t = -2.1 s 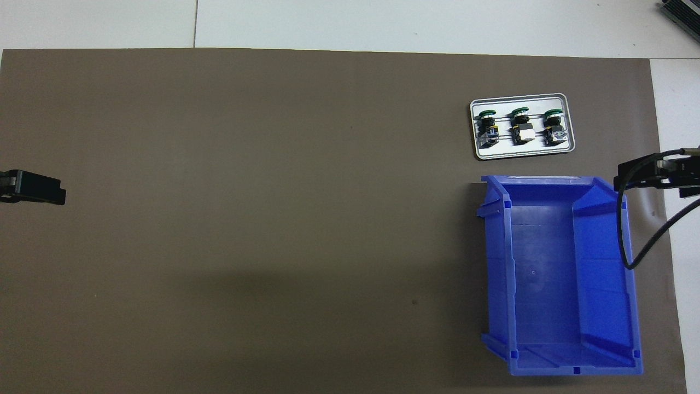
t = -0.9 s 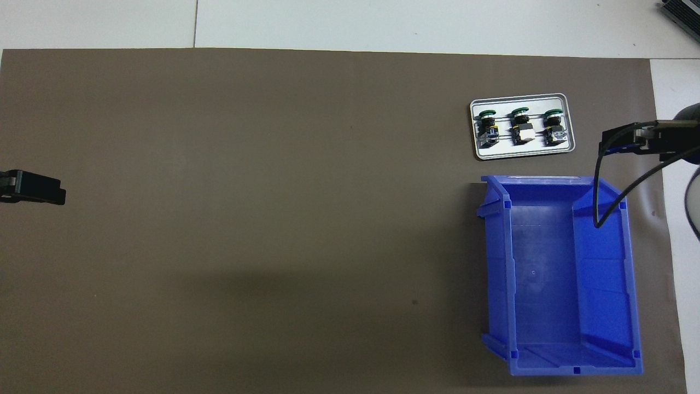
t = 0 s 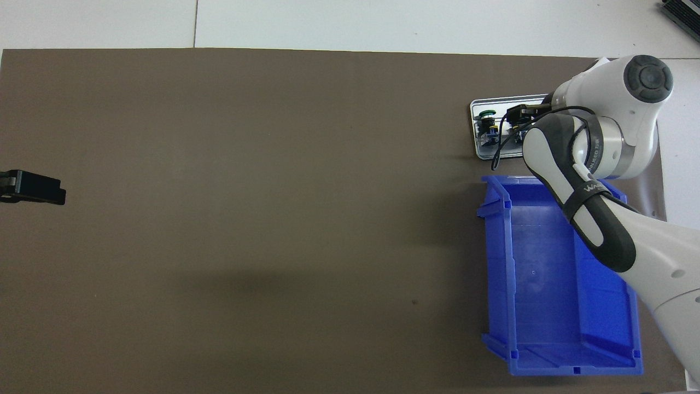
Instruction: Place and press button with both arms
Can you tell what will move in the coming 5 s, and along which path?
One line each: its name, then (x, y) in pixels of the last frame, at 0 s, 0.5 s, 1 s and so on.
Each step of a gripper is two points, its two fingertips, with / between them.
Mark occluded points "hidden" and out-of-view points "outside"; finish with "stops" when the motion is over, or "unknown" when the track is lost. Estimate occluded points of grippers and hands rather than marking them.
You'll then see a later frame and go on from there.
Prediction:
green-capped push button: (523, 126) (523, 126) (523, 126) (499, 117) (451, 124) hidden hidden (312, 217) (312, 221) stops
robot's left gripper: (57, 196)/outside (57, 196)/outside (57, 196)/outside (57, 196)/outside (57, 196)/outside (57, 196)/outside (57, 196)/outside (57, 196)/outside (57, 196)/outside (75, 205)/(9, 202) (88, 206)/(22, 202)
robot's right gripper: (548, 120)/(511, 120) (536, 126)/(507, 125) (528, 123)/(511, 123) (529, 104)/(513, 94) (448, 137)/(439, 118) (356, 193)/(354, 172) (313, 222)/(314, 204) (311, 234)/(311, 216) (319, 229)/(312, 189) (435, 187)/(407, 147) (581, 162)/(531, 136)

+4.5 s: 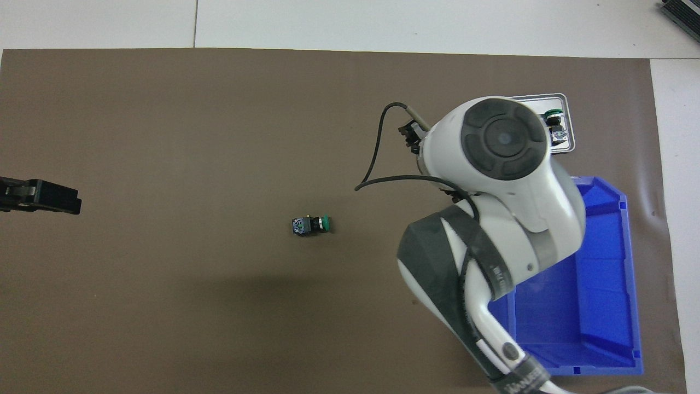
robot's left gripper: (74, 205)/(8, 203) (92, 207)/(26, 202) (155, 211)/(92, 195) (229, 209)/(179, 175) (290, 230)/(263, 186) (288, 231)/(262, 185) (288, 232)/(264, 189) (285, 233)/(272, 191) (307, 240)/(299, 195) (309, 239)/(303, 198) (328, 242)/(321, 204)
robot's right gripper: (445, 184)/(415, 145) (590, 161)/(539, 137) (688, 166)/(622, 156) (668, 189)/(605, 181) (684, 195)/(618, 191) (684, 194)/(618, 189) (684, 194)/(618, 189) (684, 194)/(618, 189) (684, 194)/(618, 189) (690, 195)/(624, 189) (689, 195)/(624, 189)

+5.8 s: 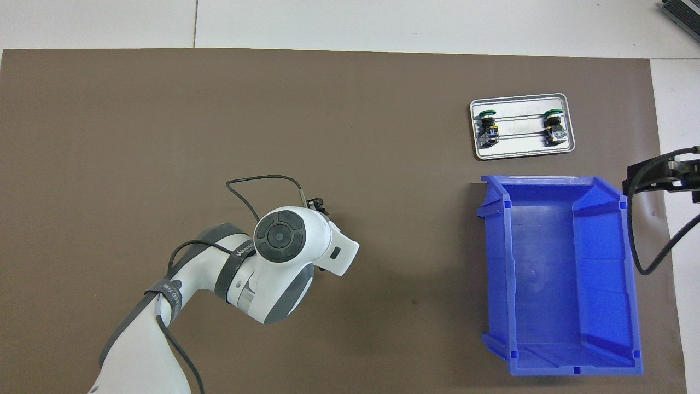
green-capped push button: hidden hidden hidden hidden hidden hidden hidden hidden (293, 187) (282, 167) (274, 148)
robot's left gripper: (333, 249)/(324, 214) (331, 252)/(323, 216) (326, 253)/(323, 216) (326, 253)/(324, 217) (327, 253)/(324, 219) (327, 244)/(326, 223) (327, 240)/(326, 224) (313, 227)/(311, 212) (302, 200)/(296, 185) (296, 172)/(286, 158) (290, 139)/(278, 128)

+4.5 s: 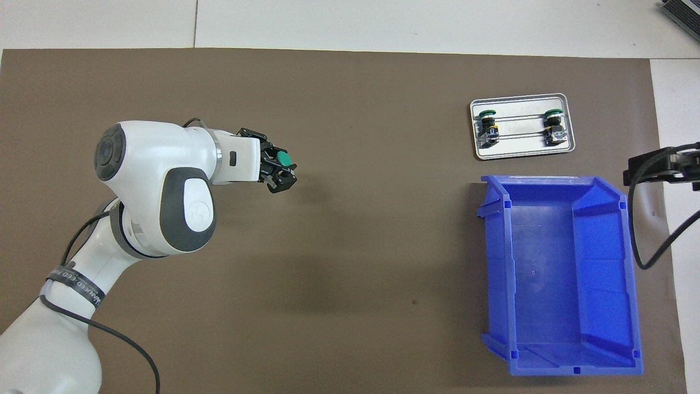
green-capped push button: (281, 165) (273, 147) (230, 115) (224, 109) (227, 123) (233, 147) (238, 170) (240, 177) (243, 183) (253, 188) (272, 201)
robot's left gripper: (295, 170)/(286, 156) (289, 136)/(278, 126) (252, 103)/(240, 96) (245, 96)/(233, 88) (240, 93)/(228, 84) (246, 139)/(235, 126) (250, 171)/(241, 157) (253, 183)/(246, 169) (254, 184)/(247, 170) (266, 189)/(260, 174) (283, 207)/(278, 193)

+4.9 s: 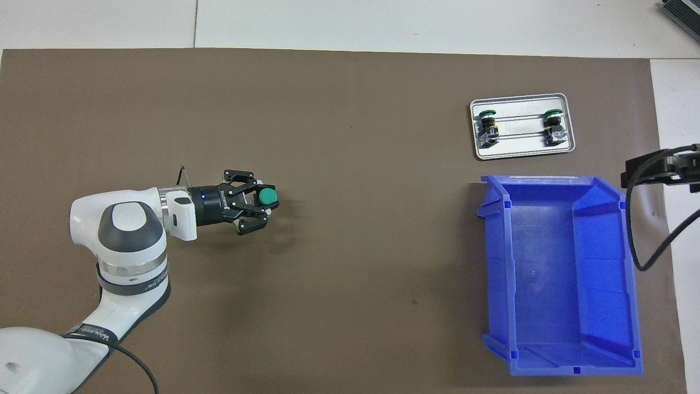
green-capped push button: (268, 198) (280, 208) (288, 219) (290, 223) (287, 227) (283, 231) stops
robot's left gripper: (279, 203)/(274, 188) (289, 211)/(285, 196) (300, 221)/(295, 206) (300, 226)/(295, 211) (299, 229)/(295, 213) (294, 234)/(289, 218) (292, 236)/(287, 220) (292, 236)/(287, 220) (292, 236)/(287, 220) (292, 236)/(287, 220) (292, 243)/(286, 222)

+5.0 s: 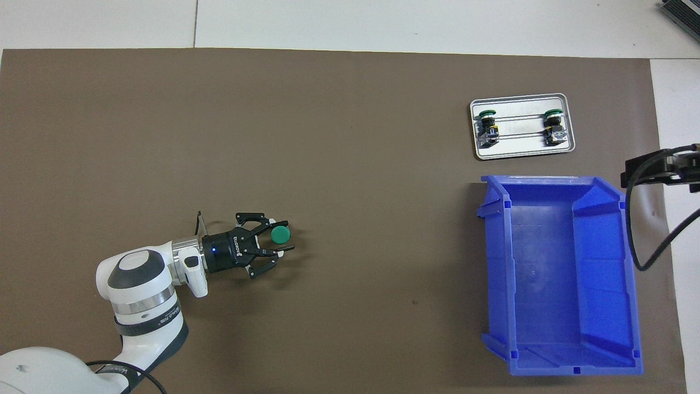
robot's left gripper: (292, 243)/(286, 222) (291, 245)/(284, 221) (289, 249)/(281, 218) (292, 250)/(283, 219) (295, 247)/(287, 216) (296, 247)/(288, 216) (302, 256)/(294, 225) (300, 253)/(292, 222) (296, 249)/(287, 218) (295, 246)/(286, 215) (294, 242)/(284, 211)

